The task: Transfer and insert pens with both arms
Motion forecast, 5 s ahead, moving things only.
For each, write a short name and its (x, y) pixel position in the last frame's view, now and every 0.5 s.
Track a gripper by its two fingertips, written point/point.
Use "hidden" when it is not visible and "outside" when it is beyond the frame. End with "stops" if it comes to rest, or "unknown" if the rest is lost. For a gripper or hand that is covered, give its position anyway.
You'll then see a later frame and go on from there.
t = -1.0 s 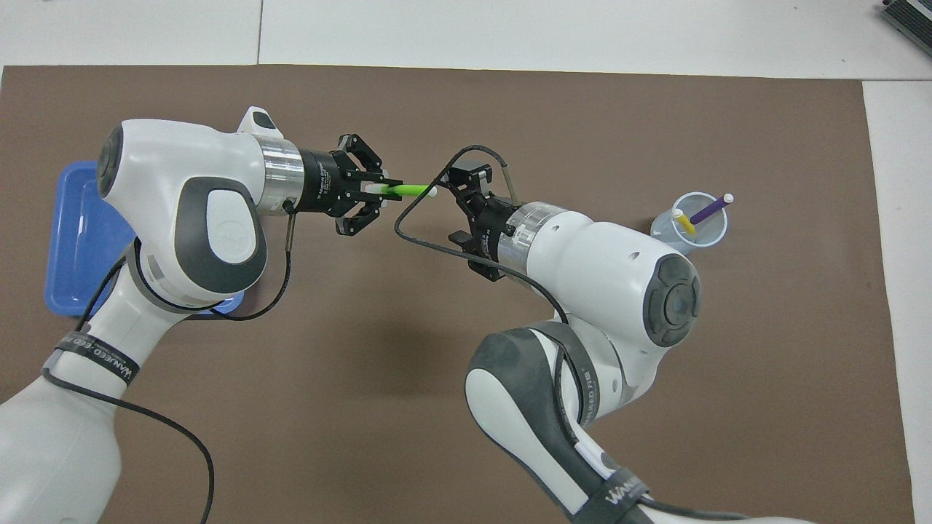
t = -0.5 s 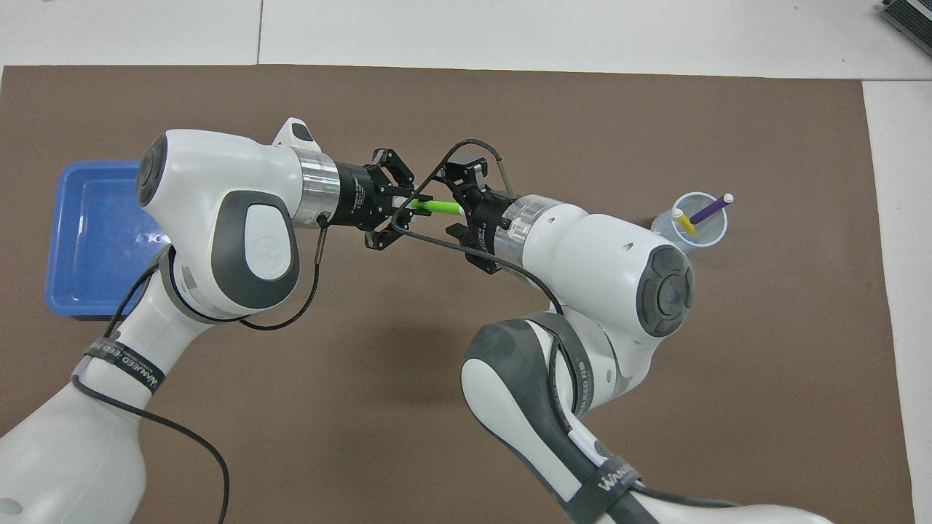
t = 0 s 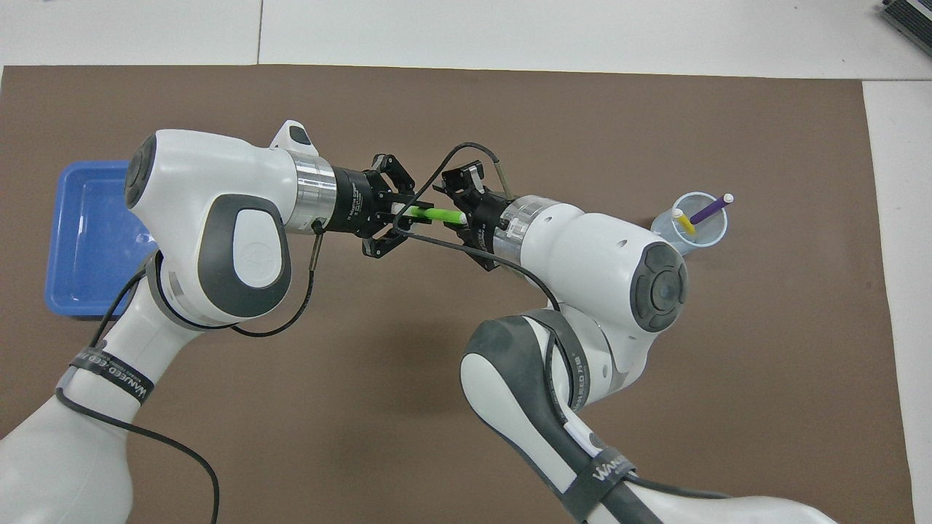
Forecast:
green pen: (435, 214) (429, 211) (428, 209) (430, 210) (476, 215) (553, 220) (612, 214) (673, 209) (715, 198) (712, 199) (696, 210)
robot's left gripper: (428, 204)/(426, 215) (422, 201)/(421, 212) (422, 201)/(421, 215) (414, 182)/(408, 238) (348, 196)/(321, 248) (256, 202)/(203, 229) (171, 193)/(105, 194) (107, 225)/(24, 224) (99, 241)/(15, 231) (97, 252)/(9, 242) (99, 258)/(10, 248)
robot's right gripper: (450, 221)/(438, 184) (443, 212)/(440, 202) (444, 212)/(440, 201) (445, 209)/(441, 198) (472, 221)/(466, 212) (564, 210)/(555, 206) (639, 200)/(626, 200) (706, 190)/(693, 193) (731, 170)/(719, 174) (726, 174)/(715, 178) (713, 194)/(702, 197)

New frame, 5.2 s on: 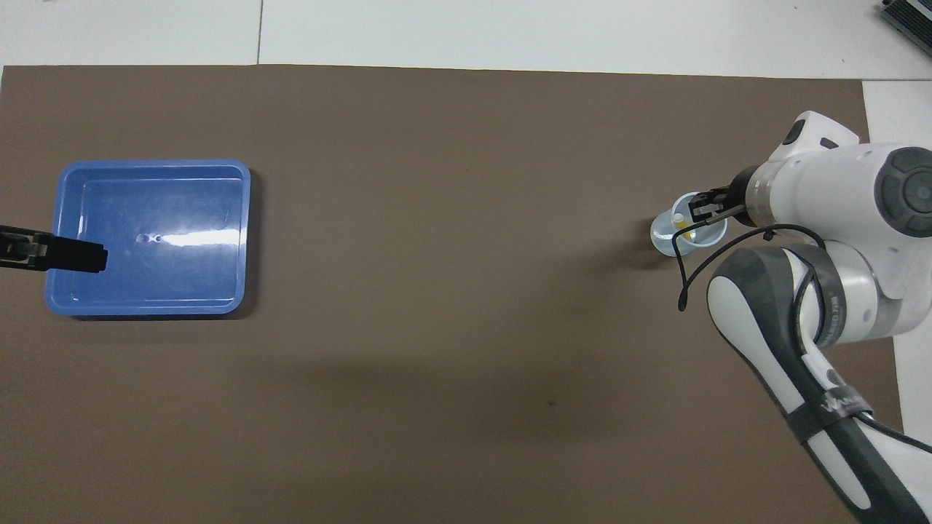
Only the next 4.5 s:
robot's right gripper: (712, 195)/(701, 198) (717, 194)/(696, 201) (732, 190)/(686, 205) (737, 185)/(681, 204) (749, 171)/(688, 191) (776, 188)/(712, 209) (820, 217)/(748, 230) (848, 231)/(772, 244) (856, 230)/(780, 239) (872, 237)/(794, 246)

